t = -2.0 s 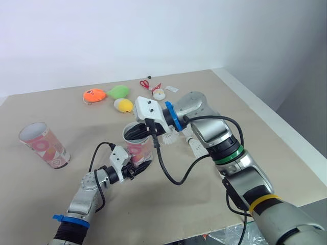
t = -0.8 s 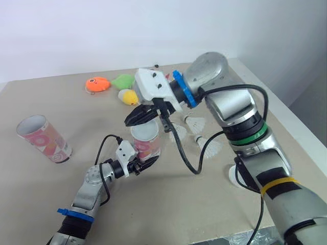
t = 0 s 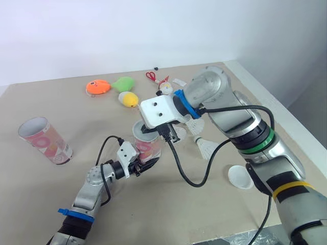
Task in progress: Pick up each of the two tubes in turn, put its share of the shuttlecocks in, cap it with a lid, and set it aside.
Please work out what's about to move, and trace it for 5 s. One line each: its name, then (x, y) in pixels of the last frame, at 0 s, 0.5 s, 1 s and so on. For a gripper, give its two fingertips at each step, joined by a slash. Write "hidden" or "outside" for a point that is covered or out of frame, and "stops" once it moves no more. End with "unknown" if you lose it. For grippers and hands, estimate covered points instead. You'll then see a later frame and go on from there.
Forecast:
pink patterned tube: (147, 141) (148, 142) (149, 143) (152, 143) (153, 143) (165, 142) (225, 137) (284, 132) (295, 136) (296, 146) (295, 151)
white round lid: (146, 131) (147, 131) (149, 132) (152, 132) (153, 133) (167, 131) (233, 125) (300, 118) (313, 123) (317, 135) (316, 139)
pink patterned tube: (45, 141) (45, 142) (42, 141) (39, 140) (36, 140) (36, 140) (37, 140) (37, 140) stops
left gripper: (159, 157)/(146, 146) (160, 159)/(146, 147) (159, 163)/(146, 149) (153, 170)/(143, 150) (151, 174)/(142, 151) (157, 172)/(148, 150) (183, 162)/(173, 138) (208, 152)/(199, 126) (209, 148)/(199, 124) (198, 148)/(188, 124) (197, 147)/(187, 124)
right gripper: (143, 133)/(142, 130) (139, 126)/(138, 124) (140, 131)/(141, 124) (148, 151)/(154, 135) (151, 164)/(160, 142) (157, 163)/(169, 144) (208, 152)/(223, 139) (259, 141)/(276, 135) (265, 142)/(284, 138) (267, 151)/(285, 147) (262, 159)/(281, 154)

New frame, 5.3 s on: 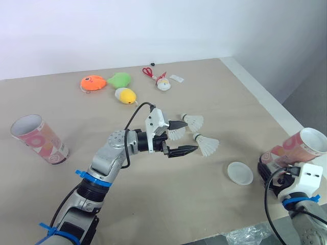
pink patterned tube: (293, 152) (292, 160) (291, 165) (291, 167) (293, 165) (293, 164) (295, 164) (295, 164) (294, 163) (293, 163) (292, 161)
white round lid: (314, 140) (313, 149) (310, 153) (311, 155) (313, 154) (313, 154) (315, 154) (316, 154) (315, 153) (314, 152) (312, 151)
pink patterned tube: (40, 139) (41, 138) (43, 138) (44, 139) (43, 141) (42, 142) (42, 142) (38, 140) (31, 136) (28, 136) (28, 135)
left gripper: (198, 147)/(188, 124) (198, 148)/(187, 125) (198, 148)/(188, 125) (198, 148)/(188, 126) (198, 148)/(188, 126) (188, 141)/(175, 121) (152, 137)/(133, 126) (113, 138)/(89, 134) (83, 138)/(55, 139) (78, 146)/(50, 154) (60, 144)/(37, 150)
right gripper: (258, 163)/(278, 158) (257, 173)/(277, 166) (255, 179)/(275, 172) (254, 185)/(273, 179) (252, 192)/(270, 189) (225, 172)/(240, 161) (182, 152)/(195, 133) (160, 150)/(169, 129) (150, 153)/(156, 130) stops

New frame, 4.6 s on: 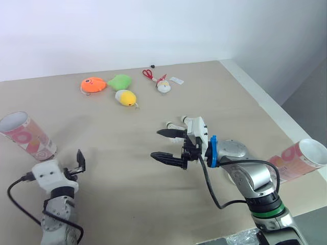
pink patterned tube: (293, 162) (292, 161) (293, 162) (293, 162) (290, 159) (286, 157) (285, 156) (286, 156) (290, 158) stops
white round lid: (314, 152) (312, 151) (313, 151) (313, 151) (309, 149) (306, 146) (304, 145) (305, 145) (309, 148) stops
pink patterned tube: (28, 136) (28, 135) (30, 133) (37, 133) (63, 140) (90, 148) (106, 152) (108, 150) (110, 150) stops
white round lid: (239, 176) hidden hidden hidden hidden hidden (232, 171) hidden hidden hidden (239, 173)
white shuttlecock: (175, 131) (174, 131) (175, 131) (175, 131) (172, 129) (168, 126) (156, 128) (129, 134) hidden hidden hidden
white shuttlecock: (193, 124) (192, 123) (193, 123) (192, 123) (189, 122) (186, 122) (184, 122) (184, 124) (186, 124) stops
left gripper: (79, 149)/(50, 157) (55, 143)/(34, 149) (57, 139)/(36, 145) (61, 139)/(42, 142) (76, 153)/(64, 148) (92, 167)/(86, 153) (102, 175)/(100, 156) (104, 174)/(102, 155) (106, 174)/(104, 155) stops
right gripper: (150, 155)/(156, 132) (148, 153)/(154, 131) (148, 152)/(155, 130) (149, 150)/(157, 130) (154, 142)/(162, 129) (159, 134)/(167, 128) (153, 134)/(159, 131) (129, 144)/(134, 139) (152, 149)/(167, 127) (171, 147)/(185, 134) (190, 145)/(203, 141)

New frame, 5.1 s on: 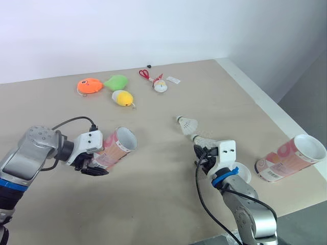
pink patterned tube: (112, 150) (114, 149) (115, 149) (117, 148) (119, 146) stops
white shuttlecock: (204, 143) (176, 139) (142, 135) hidden hidden hidden hidden hidden hidden hidden hidden
white shuttlecock: (188, 125) (188, 124) (189, 124) (190, 125) (189, 125) (187, 123) (172, 124) (138, 131) (132, 136) hidden hidden
left gripper: (109, 173)/(106, 154) (110, 172)/(108, 153) (112, 170)/(109, 152) (113, 169)/(110, 151) (115, 168)/(112, 150) stops
right gripper: (194, 145)/(207, 142) (171, 145)/(178, 142) (140, 145)/(147, 140) (147, 145)/(162, 124) (168, 135)/(187, 128) (176, 126)/(189, 124) (165, 127)/(172, 125) (134, 140)/(141, 134) (139, 122)/(139, 119) (126, 139)/(125, 136) (128, 135)/(128, 132)

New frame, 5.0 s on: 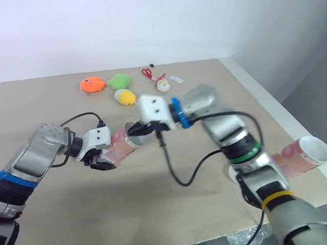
white round lid: (315, 149) hidden (314, 141) (316, 140) (316, 140) hidden hidden hidden (313, 145) stops
pink patterned tube: (121, 145) (143, 131) (151, 138) (153, 142) (152, 141) (153, 141) (155, 141) stops
white round lid: (242, 174) (243, 175) (241, 172) (240, 171) (238, 173) (216, 159) (180, 134) (158, 121) (157, 126) stops
white shuttlecock: hidden (147, 120) (152, 128) (153, 134) (152, 133) (153, 133) (155, 133) (156, 134) hidden hidden hidden
left gripper: (117, 167)/(114, 149) (150, 155)/(140, 138) (163, 157)/(150, 143) (166, 159)/(152, 147) (166, 158)/(151, 146) (167, 158)/(152, 146) stops
right gripper: (128, 135)/(128, 132) (205, 158)/(205, 139) (231, 170)/(231, 148) (233, 173)/(234, 151) (231, 169)/(232, 159) (209, 151)/(210, 147) (174, 124)/(175, 120) (152, 112)/(152, 108) (151, 118)/(150, 113) (151, 119)/(150, 115) (152, 120)/(151, 115)

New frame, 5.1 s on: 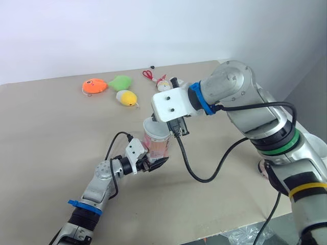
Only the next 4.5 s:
white round lid: (157, 128) (158, 128) (158, 128) (158, 128) (158, 128) (158, 129) (158, 128) (155, 130) (151, 130) (163, 130)
left gripper: (169, 157)/(154, 145) (169, 157)/(155, 145) (169, 157)/(155, 145) (169, 157)/(155, 145) (169, 157)/(155, 145) (169, 158)/(155, 145) (169, 158)/(154, 146) (166, 162)/(151, 147) (141, 174)/(136, 153) (154, 171)/(148, 149)
right gripper: (153, 120)/(152, 116) (154, 122)/(152, 117) (155, 125)/(151, 112) (153, 126)/(145, 102) (148, 110)/(147, 107) (153, 130)/(152, 127) (151, 132)/(150, 129) (163, 131)/(168, 107) (161, 160)/(171, 138) (152, 164)/(165, 144)

